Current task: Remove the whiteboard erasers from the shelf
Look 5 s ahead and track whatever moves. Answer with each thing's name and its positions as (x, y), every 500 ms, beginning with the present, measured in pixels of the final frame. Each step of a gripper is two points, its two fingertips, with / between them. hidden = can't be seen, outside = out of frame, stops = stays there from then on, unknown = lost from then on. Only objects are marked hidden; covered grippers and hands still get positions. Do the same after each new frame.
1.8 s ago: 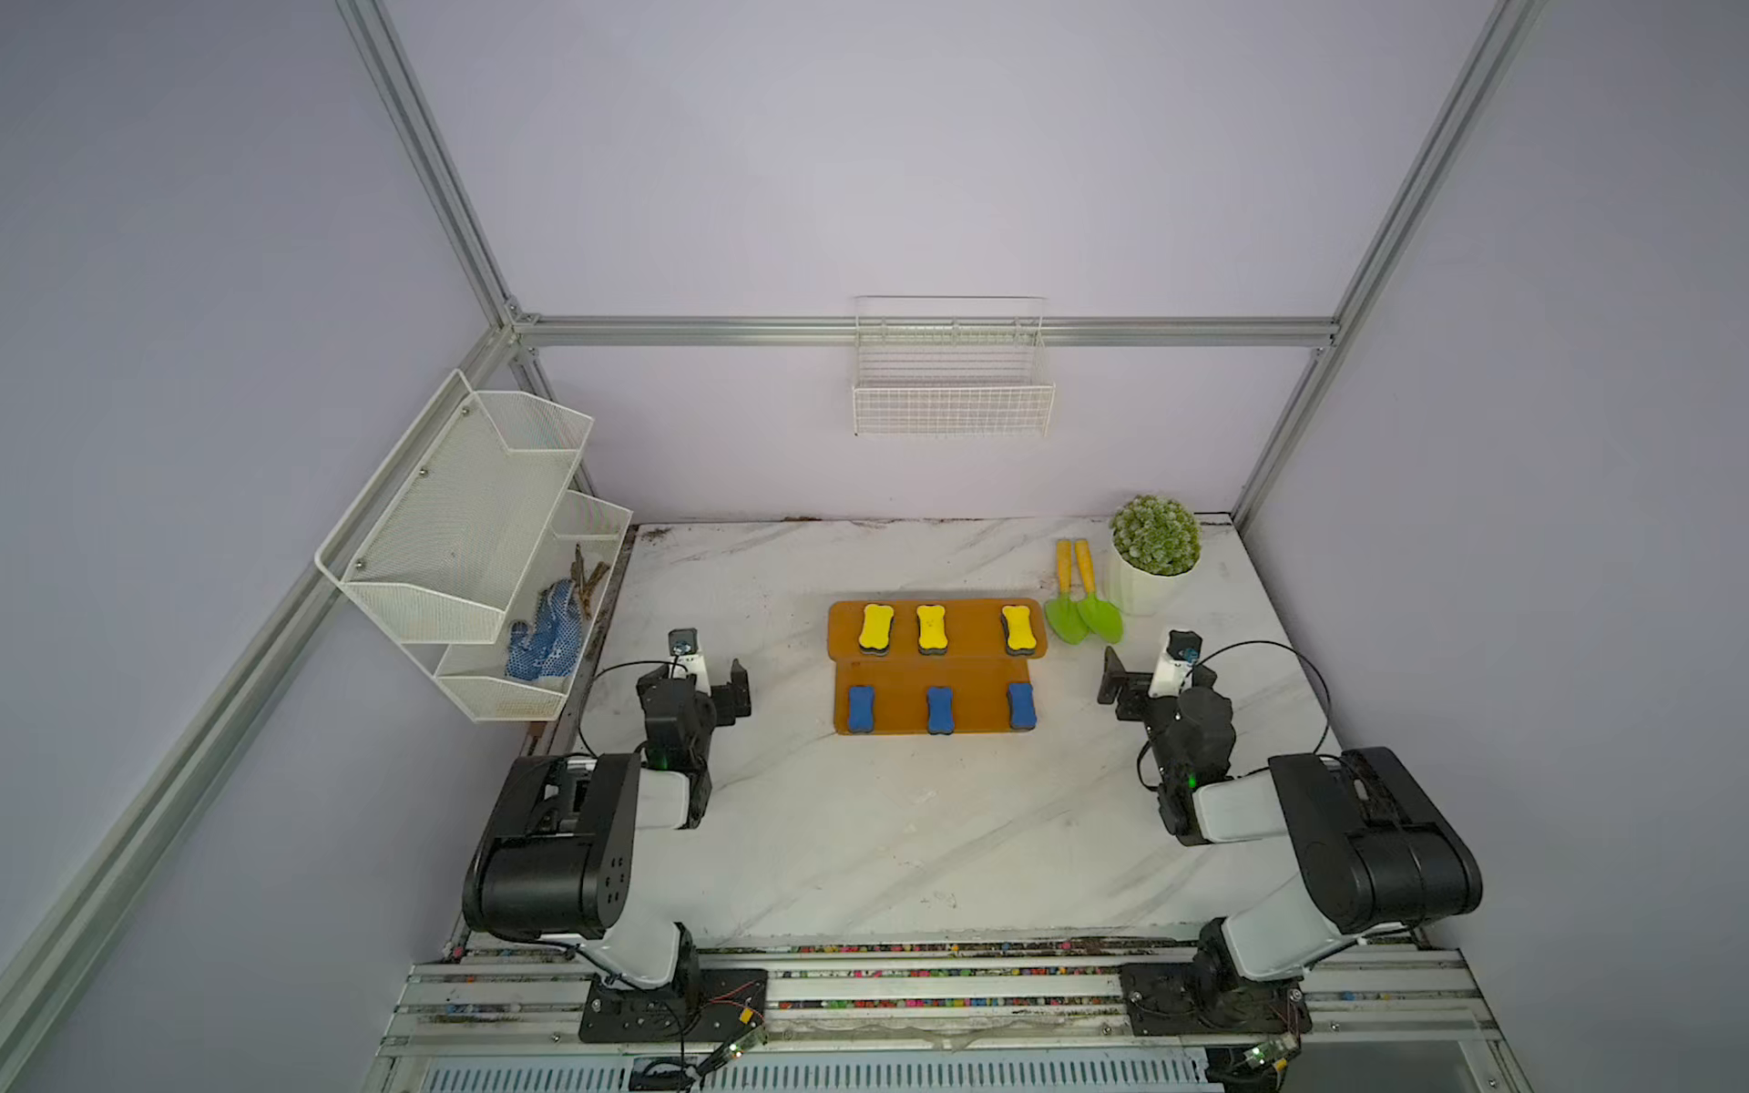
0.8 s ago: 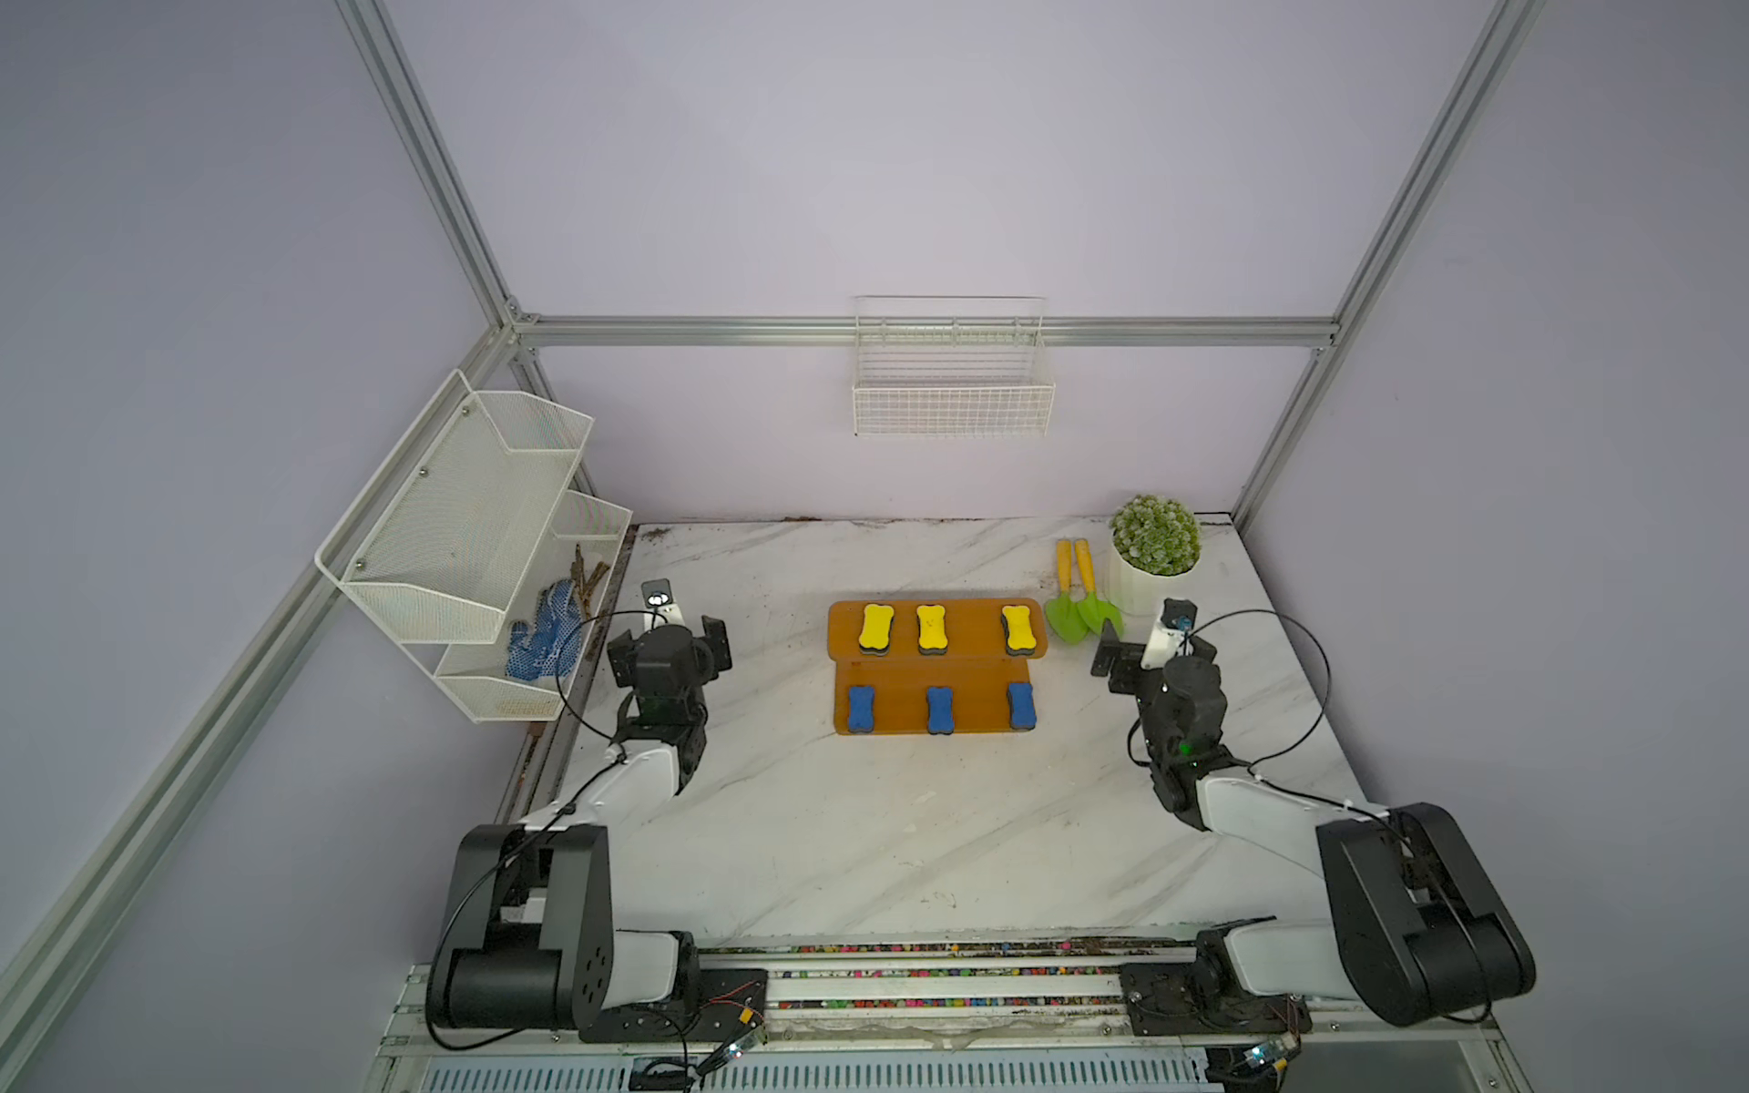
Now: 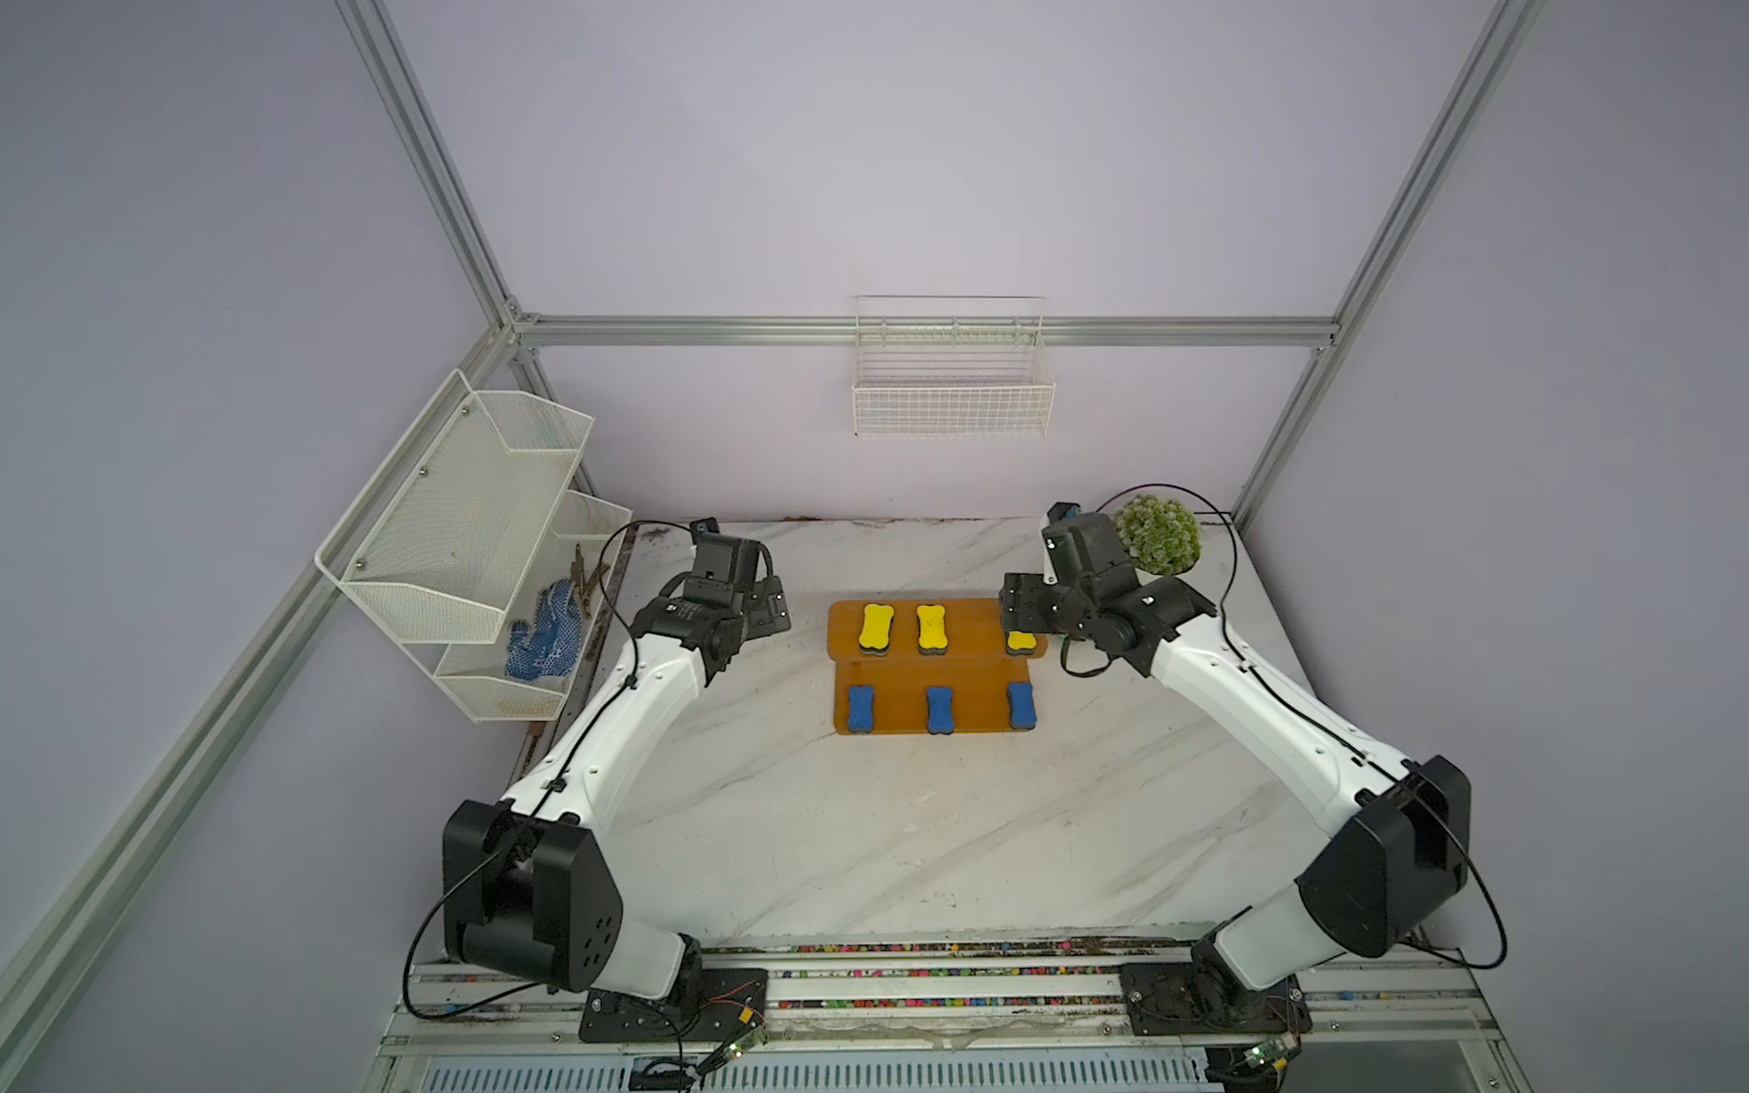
robot's left gripper: (697, 617)/(768, 601) (714, 637)/(783, 624) (717, 639)/(786, 626) (720, 641)/(789, 628) (731, 629)/(803, 619) stops
robot's right gripper: (1000, 597)/(1053, 599) (991, 627)/(1035, 626) (1001, 624)/(1031, 623) (1008, 625)/(1031, 625) (1019, 746)/(1041, 747) (1018, 819)/(1039, 821) (1028, 871)/(1049, 873) (1036, 881)/(1058, 884) stops

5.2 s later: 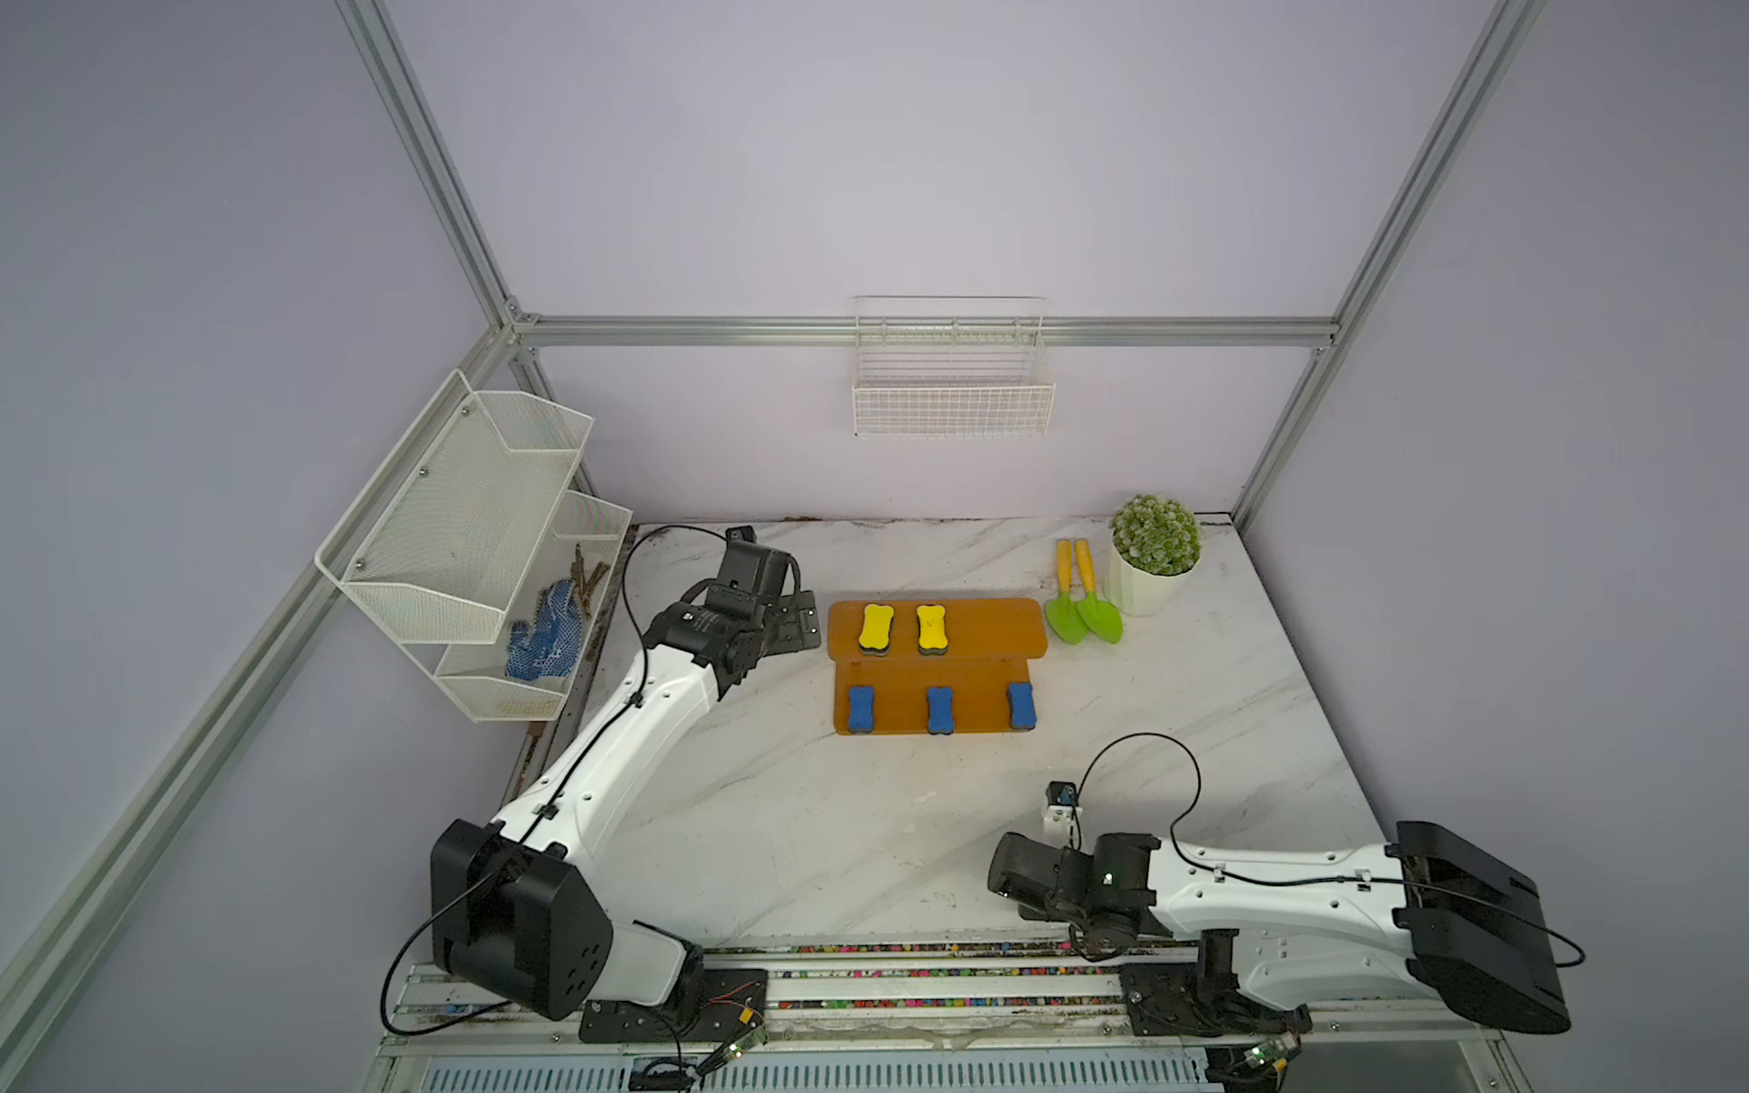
robot's right gripper: (1025, 881)/(1060, 882) (991, 814)/(1028, 814) (934, 646)/(970, 647) (907, 622)/(946, 619) (910, 625)/(947, 621) (917, 625)/(944, 622) (921, 627)/(946, 625) (963, 699)/(989, 698) (986, 857)/(1013, 855) (975, 880)/(1005, 880) (955, 878)/(988, 877)

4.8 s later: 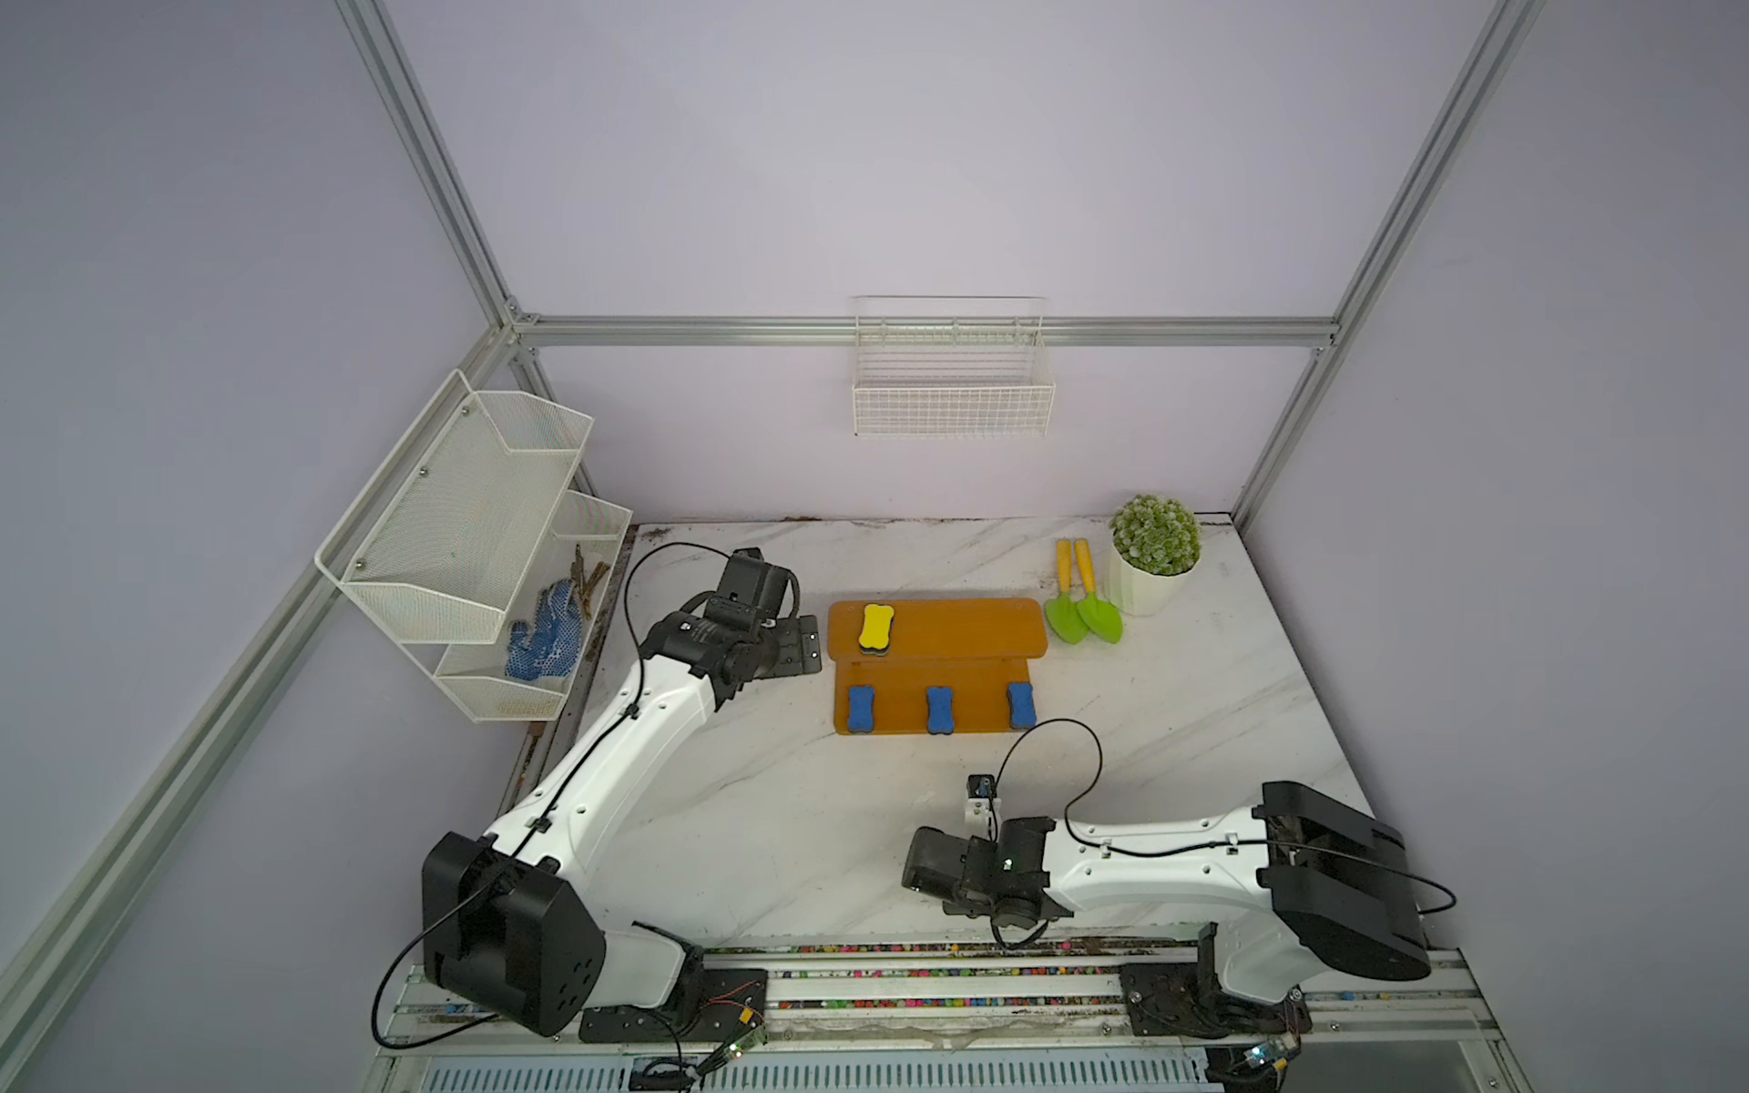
robot's left gripper: (738, 652)/(808, 644) (738, 652)/(808, 644) (738, 651)/(808, 645) (762, 644)/(824, 638) (846, 597)/(902, 600) (854, 626)/(907, 632) (866, 628)/(893, 632) (853, 650)/(875, 651) (836, 772)/(860, 773) (835, 857)/(857, 857) (855, 886)/(877, 886)
robot's right gripper: (957, 878)/(989, 878) (957, 887)/(991, 886) (953, 890)/(986, 889) (960, 798)/(994, 801) (1012, 726)/(1045, 726) (1007, 718)/(1037, 717) (1000, 721)/(1029, 719) (1000, 722)/(1029, 720) (1014, 749)/(1041, 747) stops

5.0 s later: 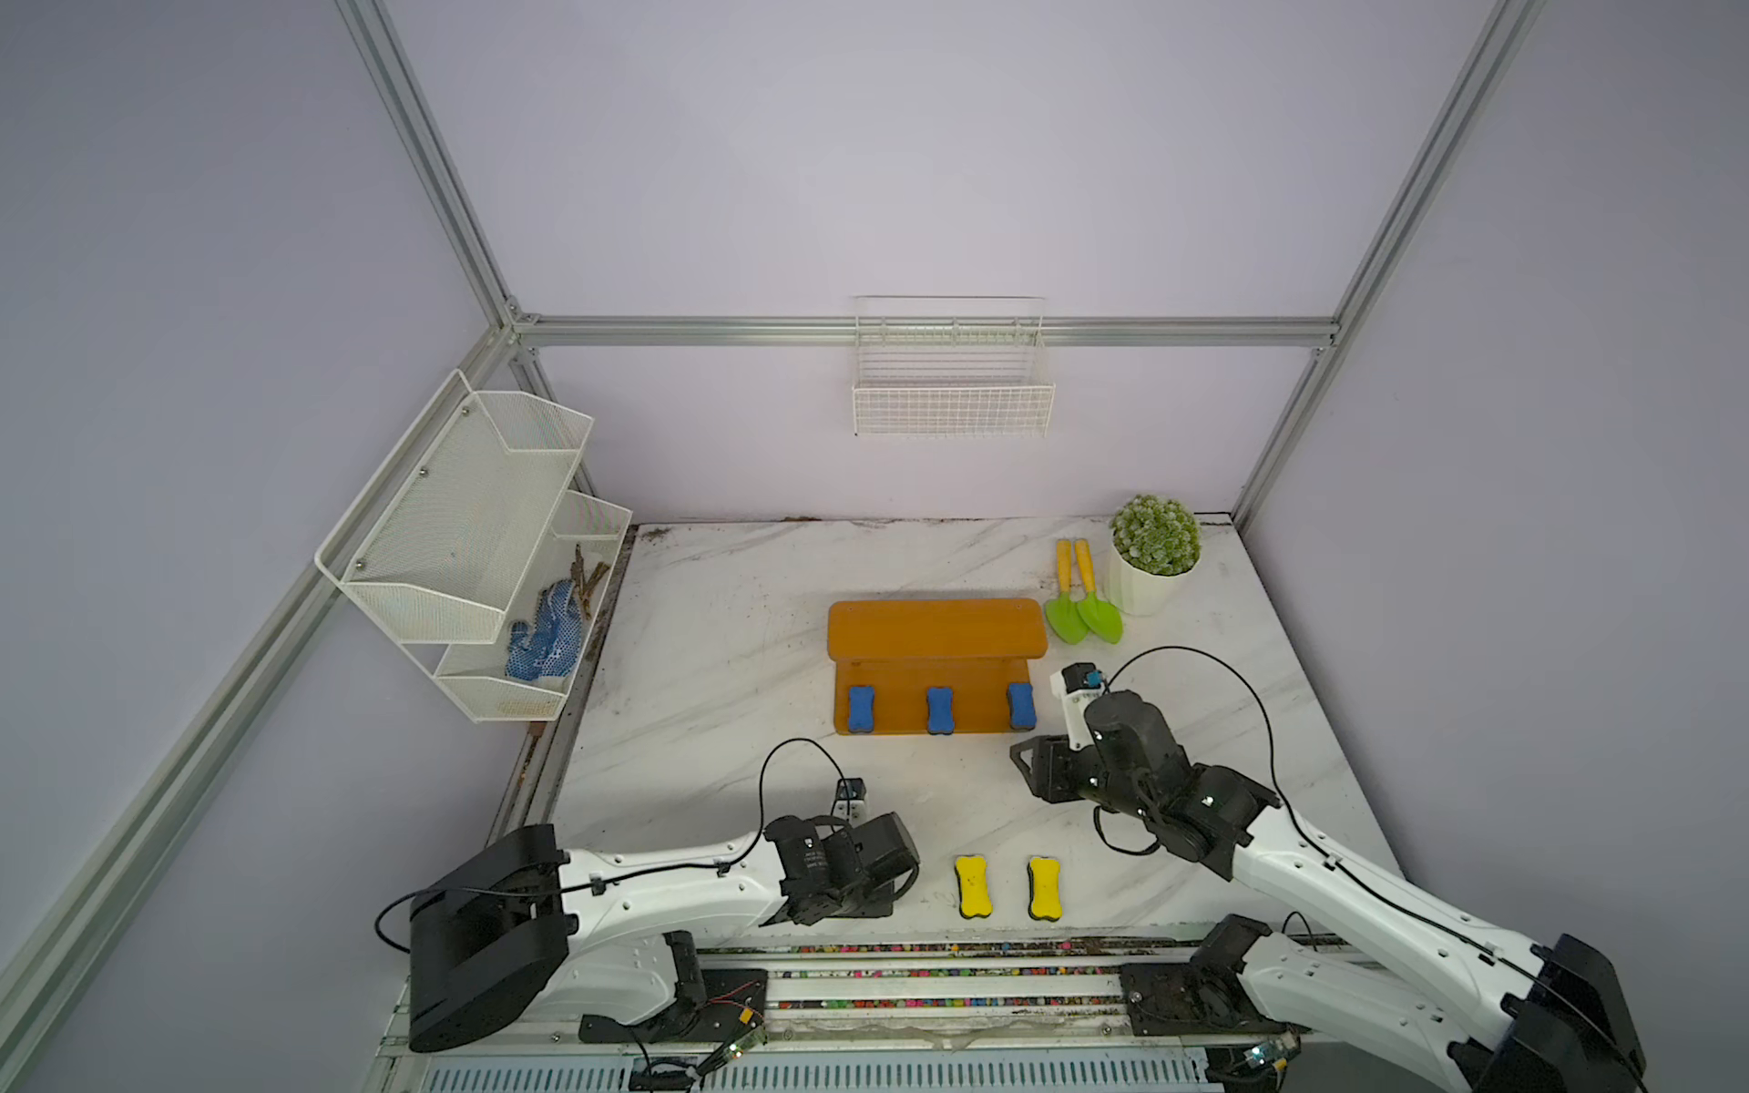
robot's left gripper: (855, 886)/(877, 886) (854, 894)/(878, 893) (831, 882)/(887, 881) (799, 737)/(865, 731) (792, 688)/(856, 683) stops
robot's right gripper: (1011, 752)/(1038, 749) (1014, 757)/(1041, 755) (1022, 752)/(1053, 750) (1011, 745)/(1048, 744) (1011, 724)/(1047, 725) (1010, 709)/(1044, 711) (1009, 713)/(1038, 716) (1005, 703)/(1034, 705) (1012, 696)/(1032, 698) (1031, 712)/(1040, 714) (1042, 725)/(1048, 726)

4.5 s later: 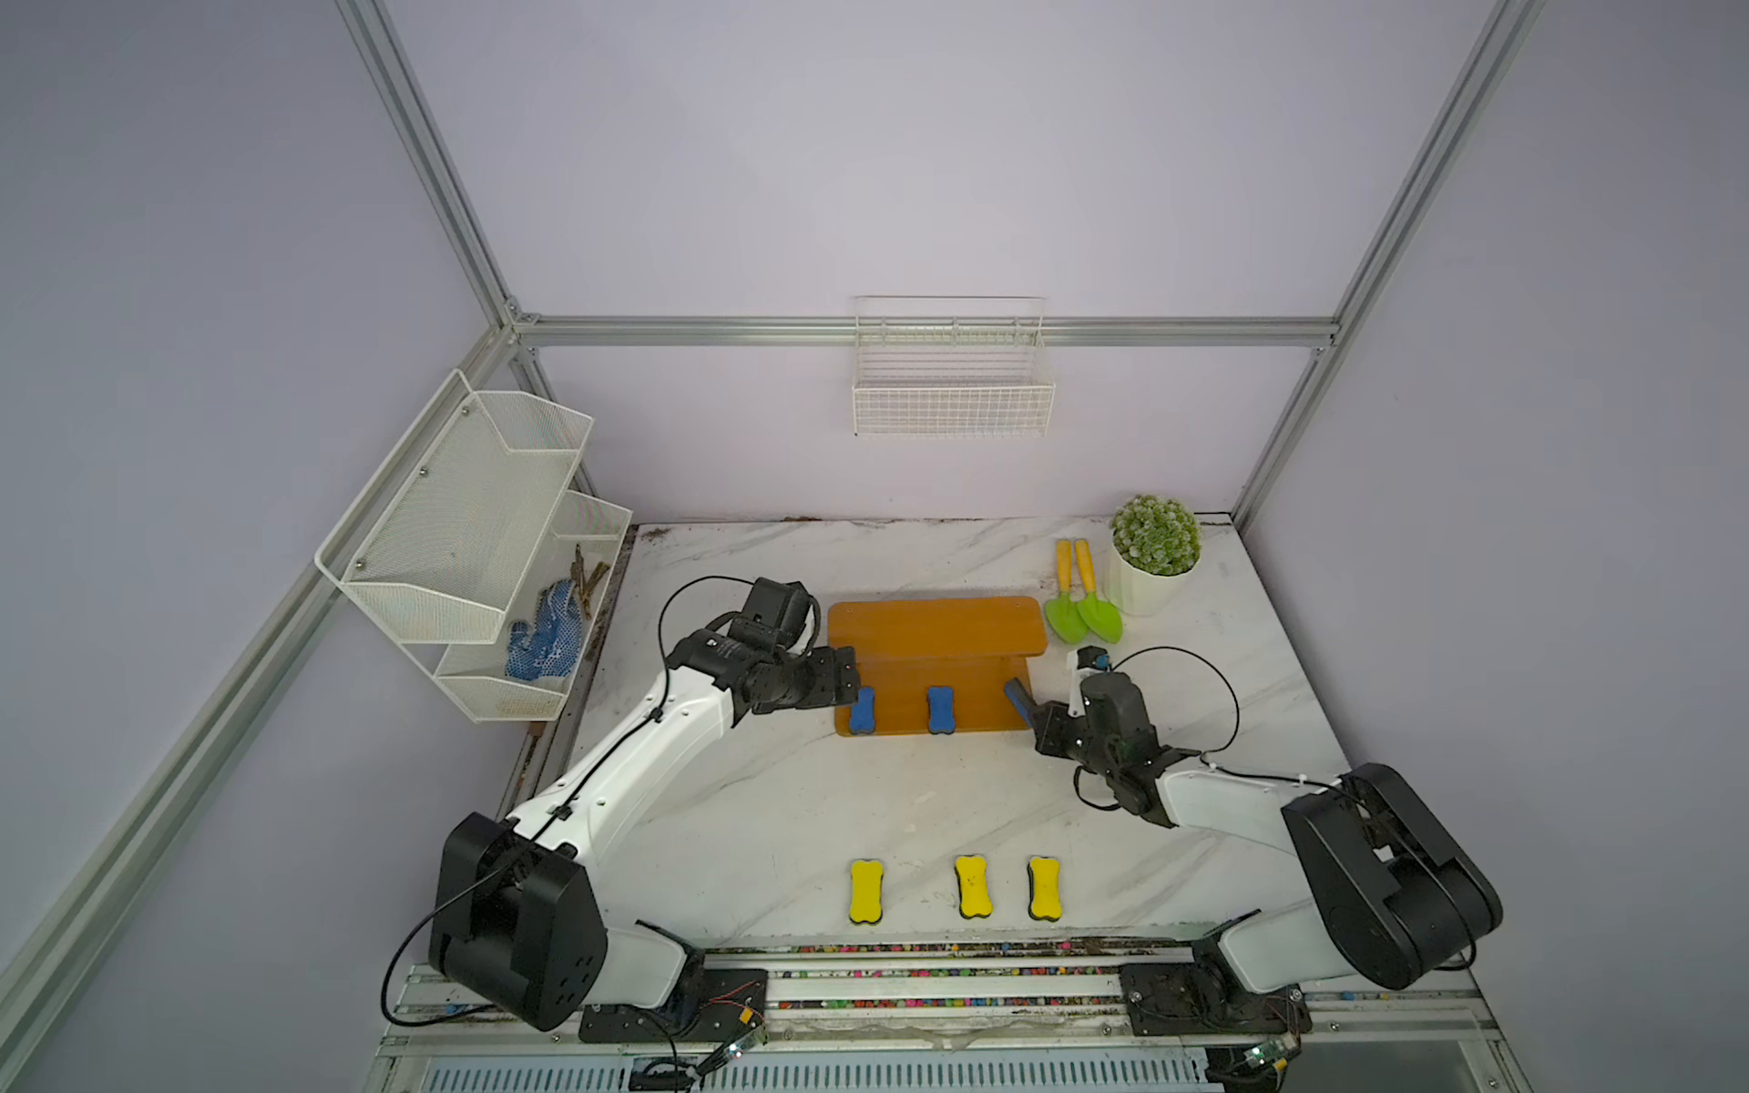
blue eraser: (1022, 702) (1028, 730) (1035, 759) (1041, 787) stops
robot's left gripper: (797, 689)/(858, 681) (798, 689)/(859, 681) (801, 686)/(862, 678) (801, 686)/(862, 678) (802, 686)/(862, 678) (800, 685)/(861, 677) (775, 685)/(838, 673) stops
robot's right gripper: (1031, 712)/(1040, 714) (1042, 725)/(1048, 726) (1061, 780)/(1065, 780) (1041, 806)/(1051, 806) (1022, 789)/(1048, 790) (1006, 774)/(1045, 776) (947, 740)/(982, 737) (927, 722)/(963, 717) stops

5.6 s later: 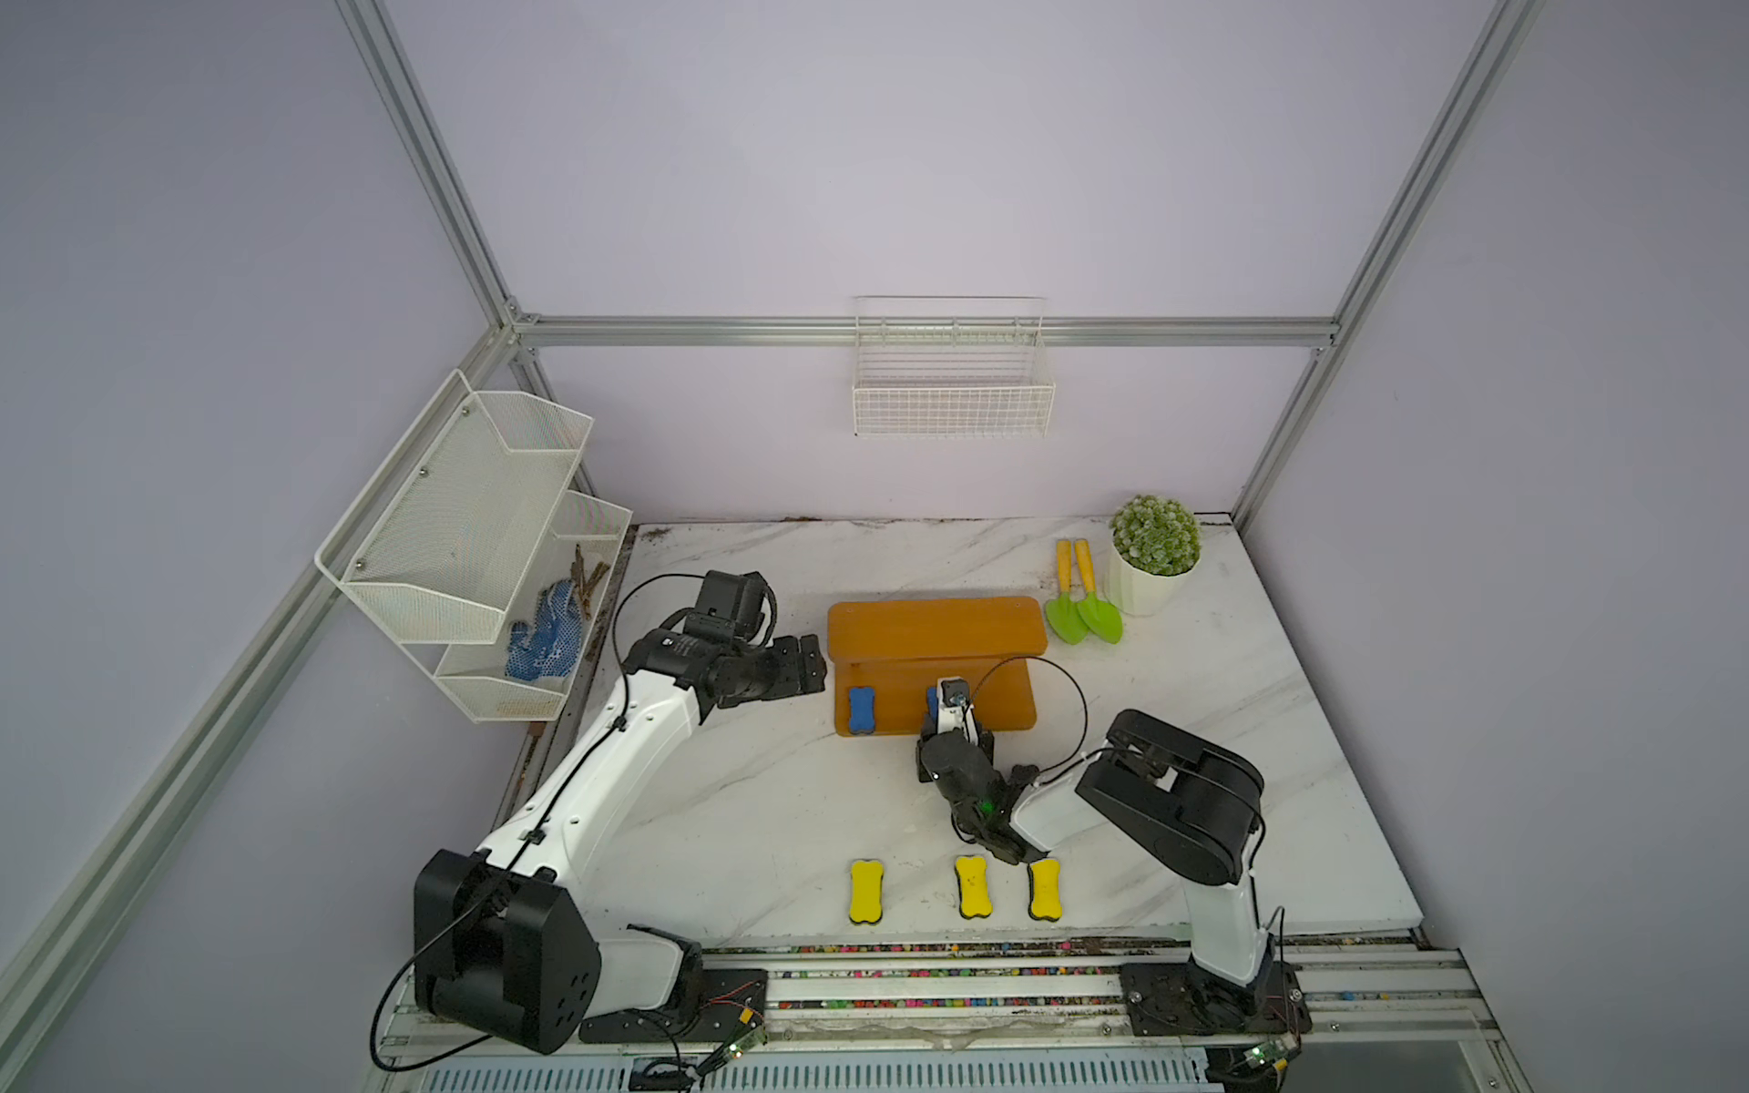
blue eraser: (937, 710) (946, 710) (958, 765) (965, 799) (967, 803) (967, 803) (969, 803) (970, 803) (966, 801) hidden hidden
robot's left gripper: (763, 680)/(825, 669) (760, 680)/(822, 667) (764, 680)/(825, 667) (766, 680)/(826, 667) (766, 680)/(826, 667) (766, 680)/(826, 667) (766, 685)/(826, 672) (766, 685)/(826, 672) (766, 684)/(826, 672) (747, 697)/(808, 681) (724, 711)/(783, 688)
robot's right gripper: (924, 717)/(948, 713) (936, 718)/(958, 714) (950, 780)/(974, 776) (957, 812)/(982, 809) (952, 814)/(986, 810) (940, 786)/(978, 782) (962, 795)/(1000, 793) (953, 818)/(991, 814) (942, 814)/(979, 809) (887, 756)/(925, 747) (838, 727)/(877, 716)

